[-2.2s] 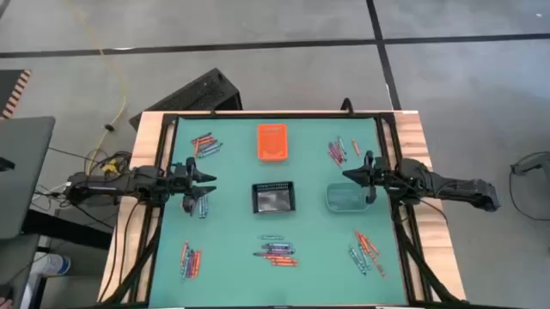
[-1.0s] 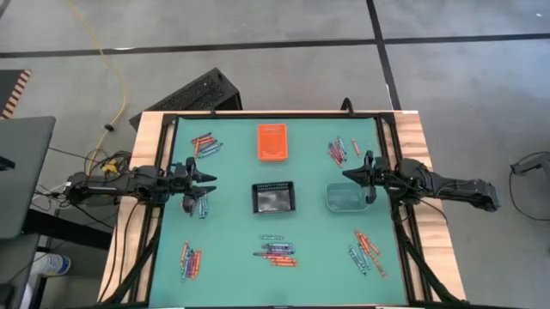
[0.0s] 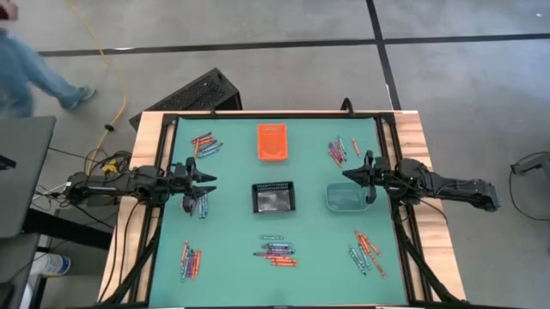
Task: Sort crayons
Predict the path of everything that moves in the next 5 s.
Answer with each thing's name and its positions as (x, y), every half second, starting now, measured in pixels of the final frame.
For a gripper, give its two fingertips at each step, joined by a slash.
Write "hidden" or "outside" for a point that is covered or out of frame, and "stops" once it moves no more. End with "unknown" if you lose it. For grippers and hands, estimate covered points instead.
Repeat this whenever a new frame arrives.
robot's left gripper: (217, 180)/(216, 188) (217, 180)/(216, 188) (217, 180)/(216, 188) (216, 180)/(216, 188) (216, 180)/(216, 187) (215, 171)/(215, 177) (195, 142)/(200, 145) (208, 143)/(212, 148) (223, 145)/(228, 151) (226, 151)/(231, 156) (228, 153)/(233, 158)
robot's right gripper: (343, 174)/(343, 174) (343, 174)/(343, 174) (343, 174)/(343, 174) (343, 174)/(343, 174) (343, 173)/(343, 173) (344, 166)/(344, 166) (340, 161)/(340, 161) (335, 151)/(337, 147) (349, 146)/(356, 142) (353, 151)/(363, 146) (353, 150)/(360, 146)

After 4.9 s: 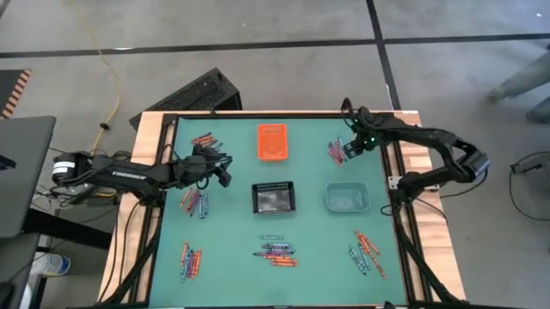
robot's left gripper: (227, 154)/(232, 159) (229, 152)/(234, 157) (229, 152)/(234, 157) (229, 152)/(234, 157) (229, 152)/(234, 157) (229, 152)/(234, 157) (229, 152)/(234, 158) (231, 158)/(235, 164) (233, 162)/(237, 168) (234, 163)/(237, 169) (235, 166)/(239, 172)
robot's right gripper: (353, 149)/(362, 146) (355, 151)/(360, 149) (355, 155)/(358, 153) (356, 146)/(357, 145) (316, 132)/(316, 132) (284, 133)/(284, 133) (274, 143)/(274, 143) (275, 134)/(275, 134) (273, 136)/(279, 134) (296, 156)/(300, 150) (314, 184)/(316, 176)

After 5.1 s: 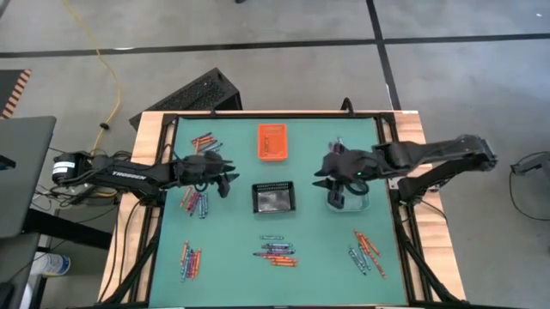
purple crayon: (265, 254) (265, 254) (265, 254) (265, 254) (265, 254) (266, 254) (267, 255) (269, 255) (271, 229) (274, 201) (272, 201)
orange crayon: (284, 264) (284, 264) (284, 264) (284, 264) (283, 264) (283, 266) (283, 268) (284, 271) (284, 277) stops
orange crayon: (283, 261) (283, 261) (283, 261) (283, 261) (283, 261) (283, 263) (283, 265) (284, 267) (284, 273) stops
robot's left gripper: (236, 169)/(239, 175) (237, 194)/(239, 201) (232, 216)/(233, 224) (252, 255)/(249, 264) (266, 252)/(263, 261) (260, 249)/(258, 258) (258, 252)/(258, 254) (259, 254)/(259, 255) (260, 226)/(260, 227) (264, 193)/(264, 194) (264, 193)/(264, 196)
robot's right gripper: (312, 184)/(314, 176) (301, 215)/(301, 207) (300, 252)/(301, 243) (292, 253)/(293, 244) (294, 258)/(294, 250) (294, 258)/(294, 249) (293, 256)/(293, 247) (292, 256)/(292, 248) (297, 274)/(296, 265) (298, 276)/(298, 267) (297, 271)/(297, 262)

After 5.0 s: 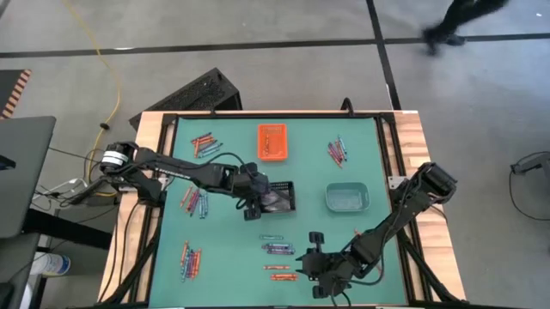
robot's left gripper: (264, 193)/(264, 196) (256, 192)/(257, 199) (251, 204)/(252, 211) (244, 208)/(244, 216) (232, 207)/(231, 215) stops
robot's right gripper: (297, 271)/(297, 262) (300, 269)/(300, 261) (323, 262)/(325, 255) (345, 269)/(348, 262) (355, 259)/(358, 252) (358, 264)/(363, 259) (359, 272)/(364, 267) (360, 274)/(366, 270) (361, 274)/(365, 270) (361, 273)/(364, 271) (356, 272)/(356, 272)

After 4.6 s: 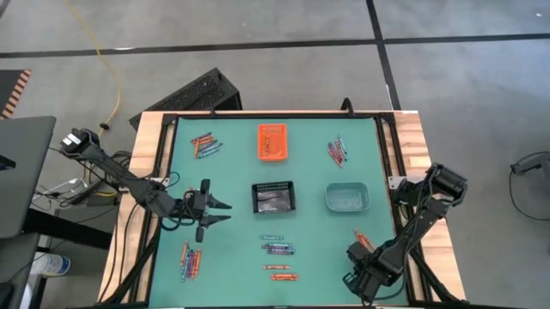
robot's left gripper: (232, 209)/(231, 217) (232, 208)/(231, 216) (232, 208)/(231, 216) (231, 209)/(231, 217) (231, 209)/(231, 217) (229, 213)/(228, 221) (205, 194)/(209, 198) (201, 187)/(205, 189) (205, 193)/(209, 195) stops
robot's right gripper: (361, 273)/(364, 271) (353, 269)/(353, 269) (351, 224)/(351, 223) (354, 199)/(354, 198) (358, 195)/(358, 193) (358, 200)/(359, 196) (340, 213)/(340, 209) (306, 230)/(306, 225) (305, 227)/(305, 223) (306, 233)/(307, 228) (306, 232)/(307, 228)

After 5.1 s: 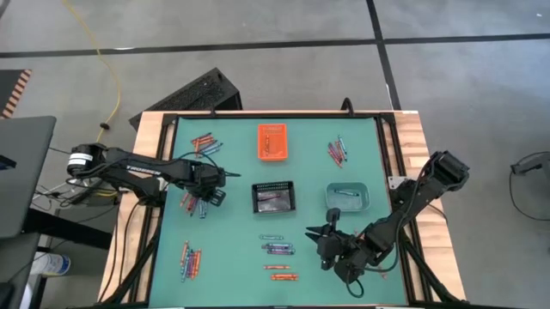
teal crayon: (204, 209) (220, 202) (251, 197) (290, 196) (322, 199) (345, 201) (349, 201) stops
robot's left gripper: (207, 195)/(210, 197) (222, 192)/(223, 192) (265, 181)/(265, 181) (306, 195)/(306, 196) (350, 192)/(350, 194) (353, 189)/(353, 191) (349, 186)/(350, 193) (278, 158)/(280, 166) (222, 164)/(226, 172) (244, 211)/(243, 220) (243, 221)/(240, 231)
robot's right gripper: (306, 232)/(307, 228) (307, 233)/(307, 229) (308, 233)/(308, 228) (327, 231)/(329, 227) (335, 237)/(337, 234) (335, 237)/(337, 234) (335, 237)/(337, 234) (335, 236)/(336, 233) (322, 248)/(323, 244) (351, 243)/(352, 240) (379, 262)/(382, 260)

